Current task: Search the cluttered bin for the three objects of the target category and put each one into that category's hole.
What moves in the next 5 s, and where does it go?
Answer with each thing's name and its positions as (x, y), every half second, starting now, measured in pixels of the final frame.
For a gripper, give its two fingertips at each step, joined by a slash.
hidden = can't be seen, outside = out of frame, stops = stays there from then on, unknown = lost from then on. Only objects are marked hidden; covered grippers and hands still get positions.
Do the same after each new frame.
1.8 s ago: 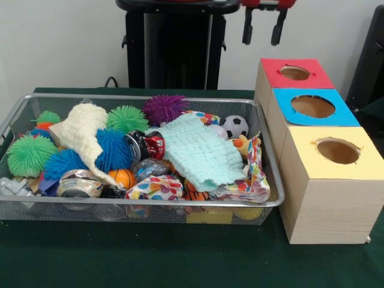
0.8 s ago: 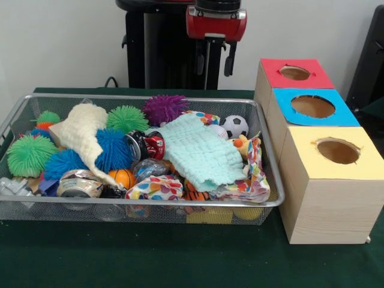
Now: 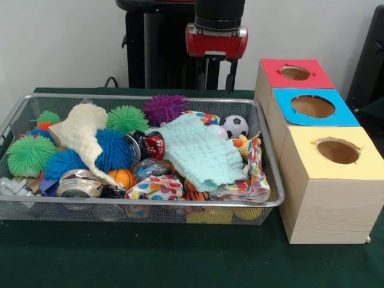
crushed black can: (136, 146) (136, 146) (136, 146) (136, 146) (136, 146) (136, 146) (134, 144) (136, 140) (138, 138) stops
gripper: (222, 89)/(201, 88) (217, 95)/(195, 94) (213, 99)/(190, 98) (200, 127)/(175, 125) (180, 111)/(155, 108) (168, 125)/(143, 121) (168, 146)/(144, 142) (161, 153)/(139, 149) (162, 155)/(140, 151) (156, 156)/(135, 152) (155, 158)/(133, 154)

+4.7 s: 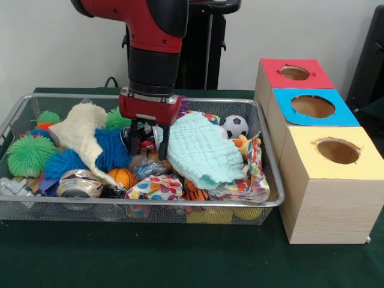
gripper: (154, 158)/(132, 154) (157, 157)/(134, 154) (154, 155)/(132, 151) (155, 155)/(132, 151) (158, 153)/(135, 149) (162, 155)/(139, 151) (163, 159)/(141, 156) (162, 165)/(140, 161) (157, 171)/(134, 167) (153, 173)/(130, 168) (152, 169)/(130, 163)

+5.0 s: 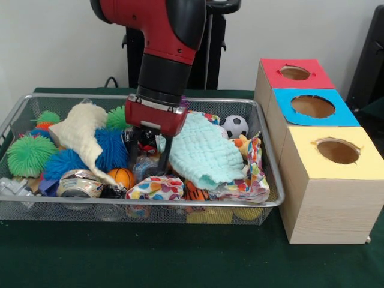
crushed clear plastic bottle: (148, 170) (149, 169) (146, 171) (135, 174) (134, 179) stops
small orange basketball: (121, 181) (120, 181) (117, 181) (107, 181) stops
crushed gold can: (80, 188) (80, 188) (78, 187) (71, 184) stops
gripper: (152, 169)/(130, 163) (161, 160)/(141, 154) (160, 161)/(140, 155) (150, 168)/(129, 161) (146, 170)/(125, 164) (148, 173)/(127, 168) (150, 172)/(129, 166) (166, 173)/(144, 167) (155, 173)/(133, 167) (146, 171)/(125, 164) (133, 172)/(112, 164)

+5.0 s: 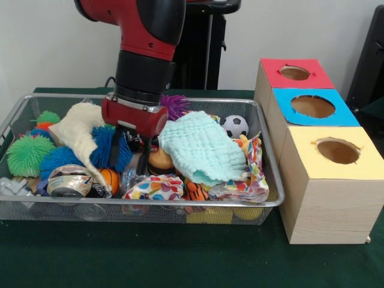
crushed clear plastic bottle: (134, 181) (134, 181) (134, 181) (134, 181) (134, 181) (134, 181) (133, 185) (145, 175) (181, 139) (193, 96) (183, 72)
gripper: (133, 172)/(112, 164) (111, 172)/(91, 164) (114, 174)/(94, 166) (130, 174)/(111, 166) (136, 177)/(117, 169) (137, 182)/(117, 175) (131, 180)/(125, 178) (142, 169)/(137, 168) (176, 132)/(171, 131) (194, 87)/(189, 85) (175, 58)/(170, 55)

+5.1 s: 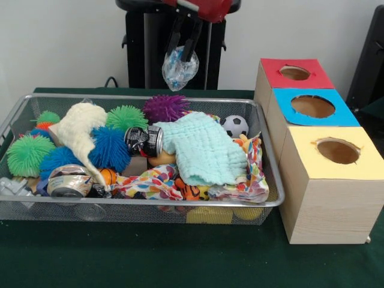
crushed clear plastic bottle: (180, 68) (220, 68) (280, 67) (308, 76) (311, 84) (317, 92) (315, 98) hidden hidden hidden hidden
gripper: (175, 55)/(170, 53) (213, 54)/(208, 52) (268, 53)/(263, 51) (302, 62)/(297, 61) (308, 72)/(303, 70) (316, 79)/(311, 77) (315, 89)/(309, 87) (322, 91)/(300, 83) (333, 50)/(310, 42) (293, 26)/(267, 19) (176, 37)/(155, 30)

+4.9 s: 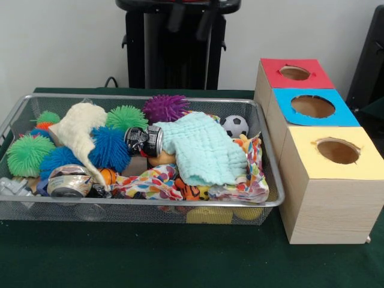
gripper: (193, 34)/(171, 27) (140, 55)/(121, 47) (144, 83)/(123, 77) (152, 97)/(129, 92) (160, 100)/(136, 96) (188, 103)/(163, 101) (223, 115)/(198, 113) (242, 138)/(218, 135) (197, 136)/(174, 131) (182, 144)/(160, 140) (191, 162)/(169, 159)

